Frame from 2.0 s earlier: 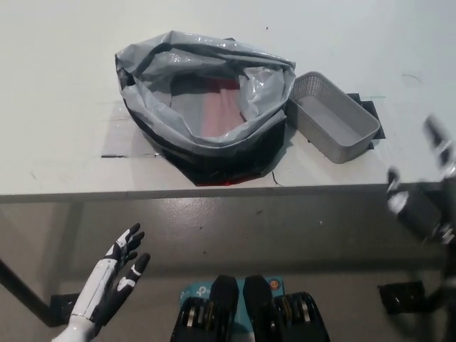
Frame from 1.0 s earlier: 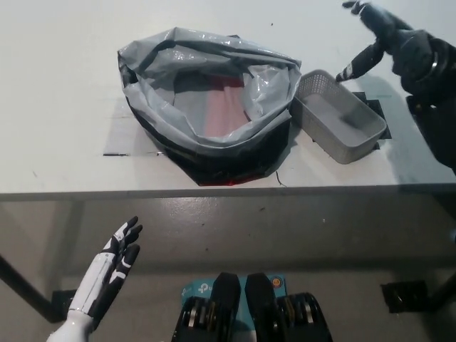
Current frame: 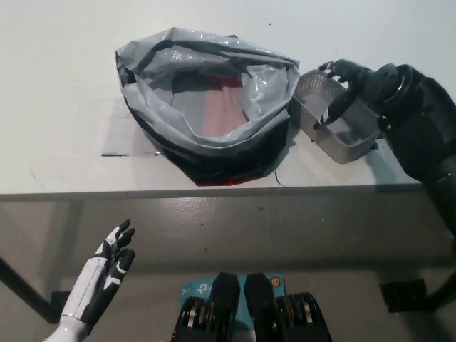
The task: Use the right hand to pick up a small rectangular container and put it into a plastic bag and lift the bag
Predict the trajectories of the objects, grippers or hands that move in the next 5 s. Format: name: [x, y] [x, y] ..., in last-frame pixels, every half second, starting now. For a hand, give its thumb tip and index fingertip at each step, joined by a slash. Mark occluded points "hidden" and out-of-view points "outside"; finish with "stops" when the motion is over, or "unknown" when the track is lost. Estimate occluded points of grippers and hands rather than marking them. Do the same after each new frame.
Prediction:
small grey rectangular container: [336, 116] [336, 116] [339, 113] [338, 111] [362, 68] [380, 3] [235, 16] [197, 49] [198, 61] [215, 103] [215, 103]
left robot hand: [133, 252]/[128, 221] [133, 250]/[129, 219] [130, 248]/[128, 219] [129, 254]/[128, 224] [130, 261]/[127, 232] [131, 263]/[127, 233] [133, 263]/[128, 232] [133, 262]/[129, 231] [133, 261]/[128, 229] [136, 257]/[130, 224] [138, 256]/[133, 222]
right robot hand: [316, 128]/[319, 68] [312, 141]/[327, 87] [310, 119]/[330, 86] [311, 107]/[329, 102] [348, 57]/[361, 53] [378, 0]/[390, 0] [217, 4]/[232, 0] [182, 68]/[192, 45] [187, 85]/[209, 78] [202, 113]/[187, 43] [207, 96]/[201, 22]

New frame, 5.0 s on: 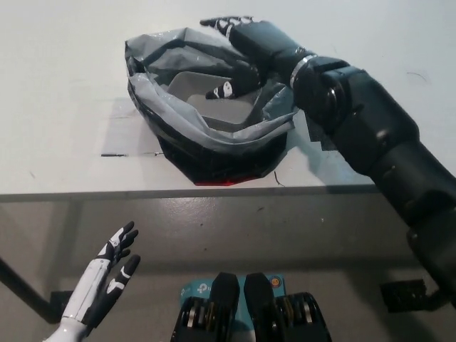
small grey rectangular container: [215, 103] [215, 103] [215, 103] [215, 103] [215, 103] [212, 104] [185, 113] [175, 116] stops
black and grey plastic bag: [212, 107] [212, 107] [212, 107] [212, 107] [212, 107] [208, 109] [183, 115] [173, 118] stops
left robot hand: [138, 256]/[133, 222] [140, 262]/[132, 229] [140, 264]/[132, 231] [140, 268]/[131, 234] [138, 266]/[131, 233] [140, 267]/[131, 233] [140, 265]/[132, 231] [139, 259]/[132, 225] [138, 252]/[133, 218] [137, 246]/[134, 213] [139, 245]/[135, 211]
right robot hand: [207, 96]/[201, 22] [228, 58]/[229, 0] [256, 78]/[263, 8] [274, 109]/[289, 53] [268, 110]/[287, 62] [259, 89]/[279, 77] [263, 93]/[264, 85] [276, 92]/[270, 82] [266, 95]/[270, 70] [221, 117]/[225, 66] [221, 125]/[240, 76]

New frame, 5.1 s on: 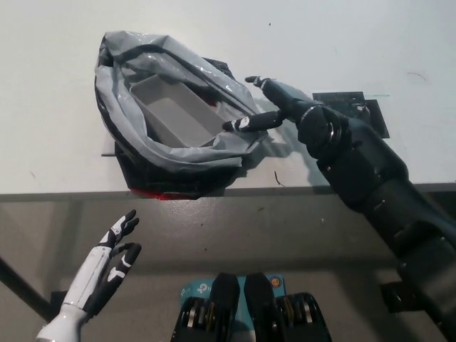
small grey rectangular container: [177, 116] [177, 118] [177, 118] [177, 118] [177, 118] [166, 128] [175, 127] [186, 103] [188, 40] [152, 9] hidden
black and grey plastic bag: [175, 117] [176, 119] [176, 119] [176, 119] [176, 119] [167, 128] [176, 128] [195, 91] [199, 33] [159, 4] [126, 2]
left robot hand: [139, 245]/[135, 211] [140, 245]/[135, 211] [142, 246]/[135, 211] [142, 245]/[135, 209] [141, 244]/[135, 208] [142, 239]/[135, 204] [142, 236]/[136, 201] [145, 234]/[139, 198] [144, 234]/[140, 199] [148, 233]/[143, 196] [161, 237]/[154, 198]
right robot hand: [223, 126]/[246, 79] [244, 100]/[270, 57] [242, 104]/[267, 68] [235, 120]/[259, 86] [229, 127]/[253, 92] [227, 128]/[241, 104] [237, 118]/[244, 90] [240, 25]/[252, 2] [232, 0]/[244, 0] [199, 0]/[212, 0] outside

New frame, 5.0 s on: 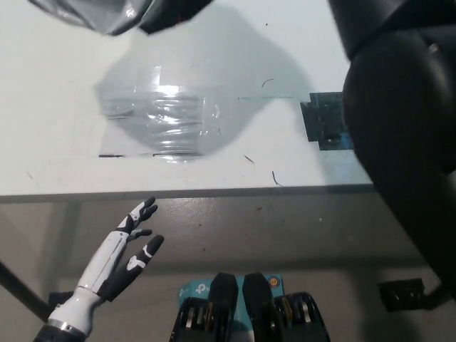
small grey rectangular container: hidden [147, 57] [184, 100] [192, 93] [198, 93] stops
black and grey plastic bag: [125, 0] [153, 45] [183, 86] [192, 81] [197, 83] stops
left robot hand: [161, 237]/[154, 198] [167, 239]/[159, 199] [175, 240]/[165, 199] [181, 241]/[170, 199] [184, 243]/[172, 200] [178, 234]/[174, 199] [180, 231]/[178, 199] [176, 236]/[175, 206] [164, 248]/[163, 220] [149, 281]/[151, 254] [143, 301]/[148, 271]
right robot hand: outside [187, 3]/[201, 1] [212, 12]/[229, 2] [230, 12]/[251, 0] [245, 1]/[266, 0] [290, 2]/[312, 0] [341, 119]/[369, 65] [341, 225]/[373, 148] [315, 276]/[351, 194] [308, 312]/[342, 230] [308, 333]/[341, 249]

